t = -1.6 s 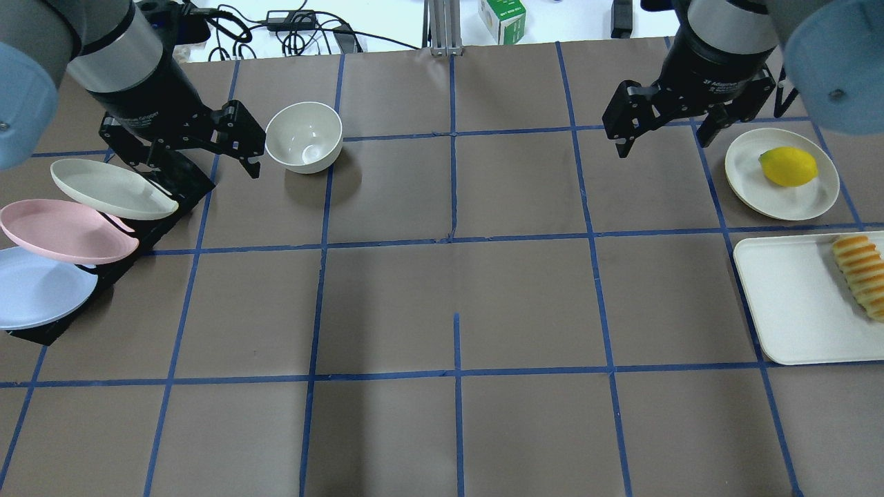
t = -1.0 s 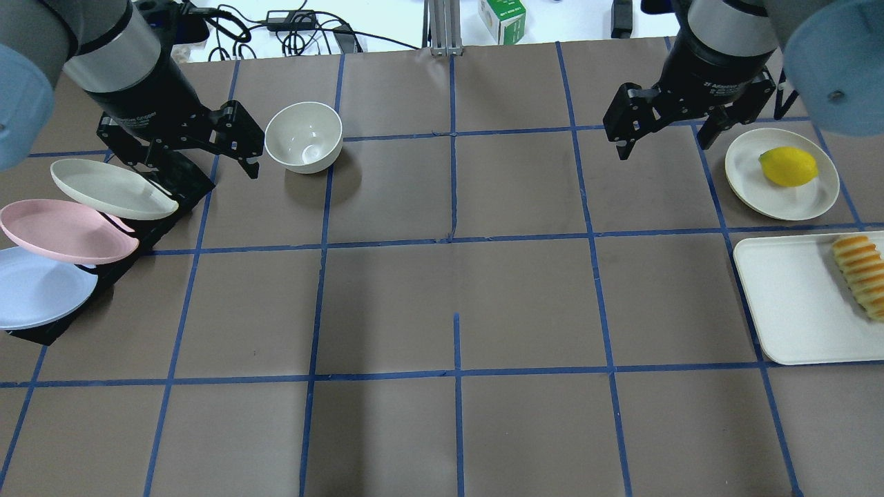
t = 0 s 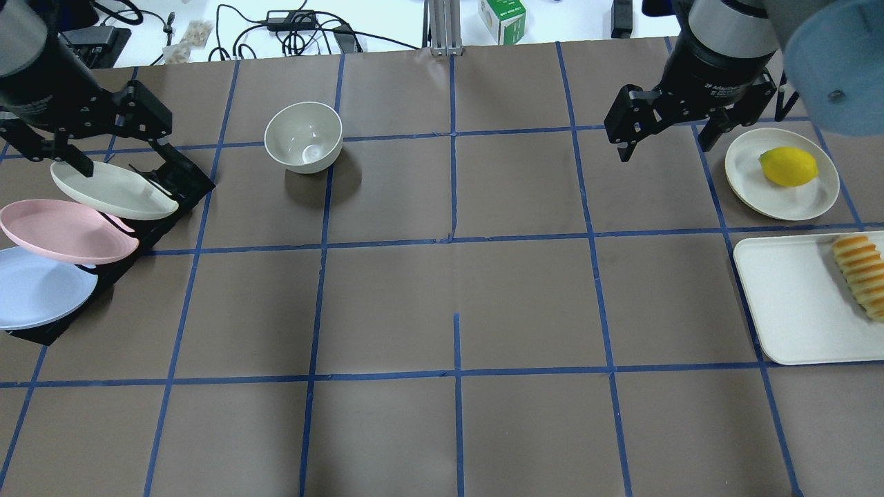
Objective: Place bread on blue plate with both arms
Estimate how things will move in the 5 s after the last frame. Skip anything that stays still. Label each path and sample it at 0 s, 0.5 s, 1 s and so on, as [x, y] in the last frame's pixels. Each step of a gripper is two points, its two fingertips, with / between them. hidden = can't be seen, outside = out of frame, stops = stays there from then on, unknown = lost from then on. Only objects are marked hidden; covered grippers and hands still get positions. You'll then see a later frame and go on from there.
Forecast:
blue plate: [33, 287] [33, 287] [33, 287] [33, 287] [33, 287] [33, 287] [33, 287] [33, 287] [31, 289] [19, 289] [3, 292]
robot's left gripper: [97, 171]/[170, 157] outside/[11, 178] outside outside outside outside outside outside outside outside outside
robot's right gripper: [625, 156]/[701, 146] [628, 156]/[704, 146] [636, 160]/[711, 149] stops

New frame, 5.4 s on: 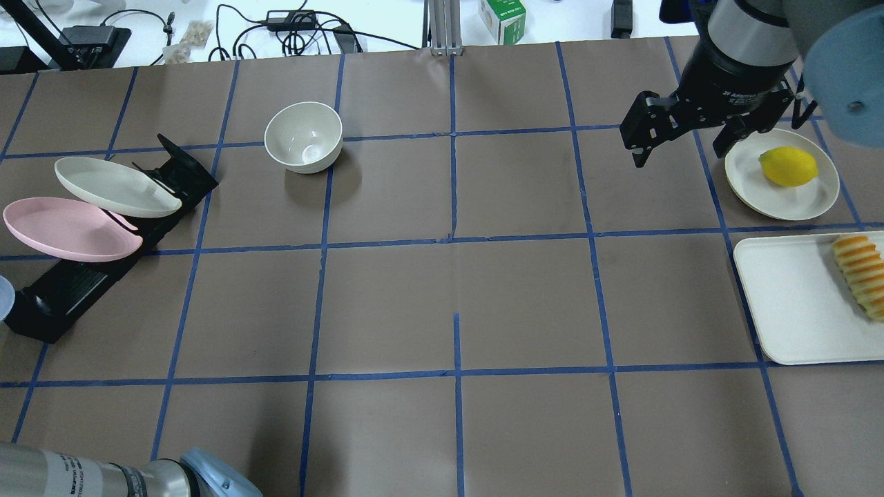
blue plate: [0, 297] hidden hidden [139, 150] [258, 143] [384, 157] [443, 195] [460, 222] [458, 231] [457, 238] [457, 240]
robot's left gripper: outside outside outside outside [203, 151]/[203, 151] [330, 175]/[330, 175] [398, 215]/[398, 215] [408, 244]/[408, 244] [408, 252]/[408, 252] [402, 254]/[412, 248] [359, 199]/[403, 174]
robot's right gripper: [640, 161]/[716, 152] [641, 161]/[717, 151] [642, 161]/[718, 151] [642, 162]/[718, 152] [643, 162]/[720, 152] [645, 162]/[722, 152] [646, 162]/[723, 152] [660, 167]/[736, 157] [656, 178]/[733, 169] [641, 162]/[717, 154] [660, 168]/[732, 156]

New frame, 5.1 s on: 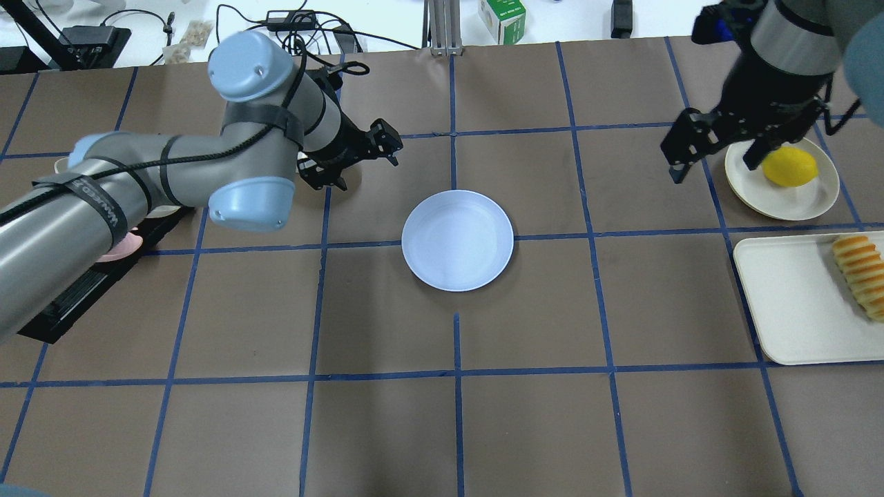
ridged bread loaf: [865, 276] [865, 276] [865, 276] [865, 276] [864, 267] [863, 258] [755, 238] [554, 205] [498, 215] [475, 225] [475, 231]
robot's left gripper: [347, 187]/[393, 164] [241, 153]/[301, 145] [185, 162]/[254, 154] [174, 164]/[245, 156] [168, 164]/[238, 156] [168, 163]/[238, 156] [168, 163]/[239, 156] [179, 169]/[248, 159] [174, 170]/[243, 159] [176, 170]/[245, 160] [176, 176]/[247, 166]
robot's right gripper: [680, 177]/[751, 164] [820, 222]/[879, 207] outside [876, 278]/outside [869, 282]/outside [869, 256]/[879, 254] [713, 212]/[723, 210] [552, 208]/[559, 208] [479, 226]/[486, 226] [464, 235]/[477, 235] [452, 203]/[497, 205]

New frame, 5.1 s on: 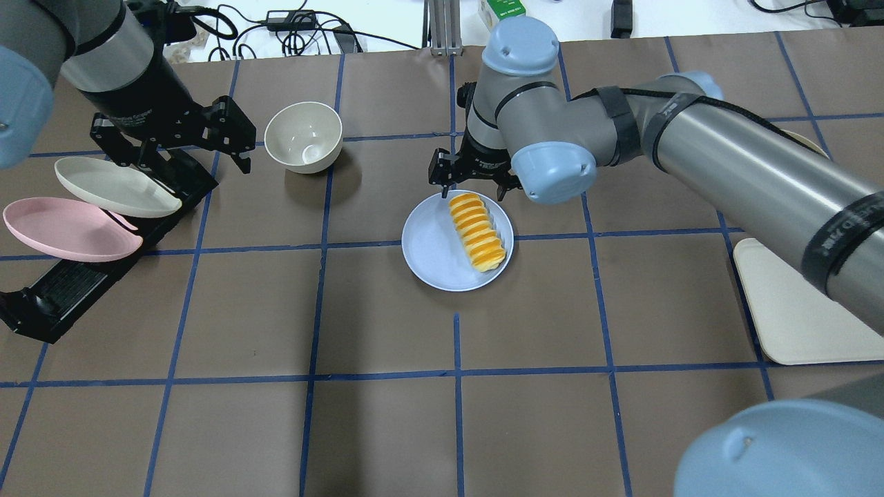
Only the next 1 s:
robot's right gripper: [455, 194]/[503, 197] [533, 140]/[592, 136] [611, 132]/[686, 117]

